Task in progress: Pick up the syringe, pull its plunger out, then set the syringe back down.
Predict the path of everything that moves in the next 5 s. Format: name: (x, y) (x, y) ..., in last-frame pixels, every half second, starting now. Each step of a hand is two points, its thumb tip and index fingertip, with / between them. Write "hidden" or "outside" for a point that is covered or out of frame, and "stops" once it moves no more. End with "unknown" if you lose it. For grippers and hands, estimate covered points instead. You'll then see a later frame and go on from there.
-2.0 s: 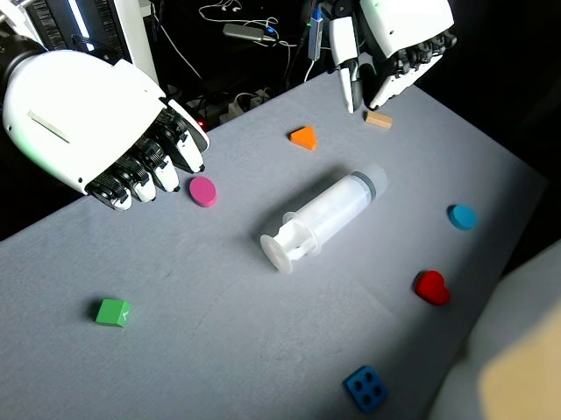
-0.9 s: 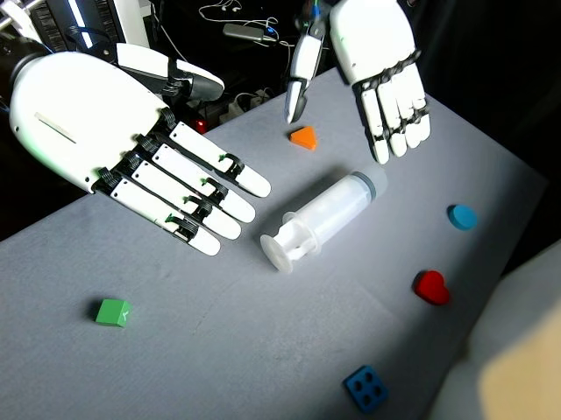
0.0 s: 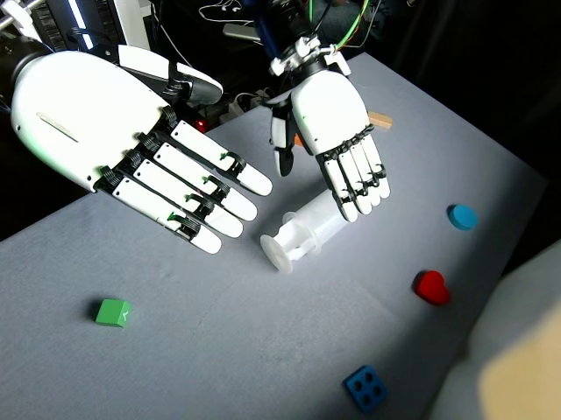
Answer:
large translucent plastic syringe: (324, 217) (324, 217) (324, 217) (324, 216) (322, 213) (318, 208) (323, 201) (336, 196) (341, 192) stops
left robot hand: (221, 93)/(270, 190) (220, 93)/(269, 191) (220, 93)/(269, 190) (219, 94)/(270, 190) (220, 94)/(270, 190) (220, 94)/(270, 190) (221, 100)/(278, 184) (229, 123)/(301, 186) (244, 156)/(323, 217) (264, 185)/(343, 243) (271, 197)/(346, 253)
right robot hand: (284, 175)/(352, 220) (292, 196)/(359, 236) (289, 208)/(352, 248) (289, 215)/(353, 255) (290, 215)/(345, 251) (288, 214)/(330, 237) (292, 208)/(334, 234) (304, 200)/(345, 230) (307, 196)/(349, 228) (307, 193)/(347, 228) (304, 192)/(343, 229)

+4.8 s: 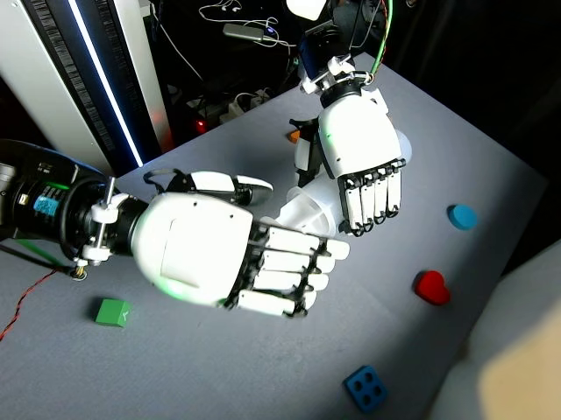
large translucent plastic syringe: (342, 190) (342, 189) (342, 188) (342, 187) (341, 187) (340, 187) (337, 188) (328, 195) (317, 203) (309, 210) (302, 217)
left robot hand: (271, 192)/(347, 250) (270, 204)/(345, 257) (273, 209)/(343, 258) (280, 204)/(346, 258) (284, 202)/(348, 254) (283, 202)/(317, 233) (278, 203)/(305, 228) (265, 212)/(294, 237) (249, 222)/(280, 249) (237, 231)/(268, 259) (227, 240)/(256, 268)

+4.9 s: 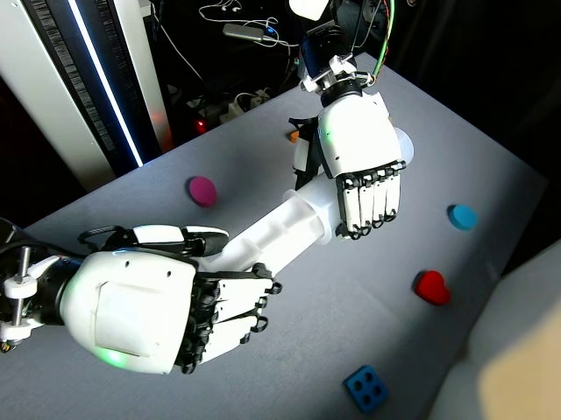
large translucent plastic syringe: (302, 216) (299, 219) (296, 221) (299, 221) (302, 220) (304, 220) (306, 220) (307, 224) (302, 230) (296, 236) (290, 243)
left robot hand: (228, 239)/(258, 267) (221, 245)/(251, 273) (216, 250)/(245, 279) (218, 263)/(271, 305) (222, 233)/(283, 300) (226, 191)/(290, 286) (231, 149)/(297, 271) (237, 120)/(310, 225) (239, 105)/(313, 201) (237, 97)/(312, 191) (236, 98)/(311, 191)
right robot hand: (301, 192)/(339, 231) (303, 192)/(341, 230) (305, 192)/(343, 229) (306, 191)/(346, 228) (308, 194)/(346, 230) (308, 198)/(345, 232) (309, 201)/(344, 235) (312, 206)/(339, 240) (310, 208)/(327, 246) (305, 209)/(322, 256) (297, 210)/(325, 274)

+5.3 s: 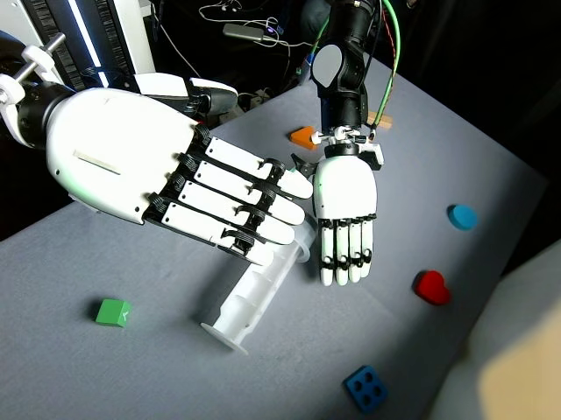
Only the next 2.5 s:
left robot hand: (236, 99)/(310, 192) (235, 102)/(304, 196) (235, 105)/(298, 200) (231, 110)/(284, 201) (218, 129)/(241, 185) (205, 147)/(198, 169)
right robot hand: (293, 211)/(327, 284) (294, 205)/(348, 273) (296, 198)/(368, 263) (302, 192)/(383, 247) (324, 188)/(374, 215) (346, 184)/(366, 182)

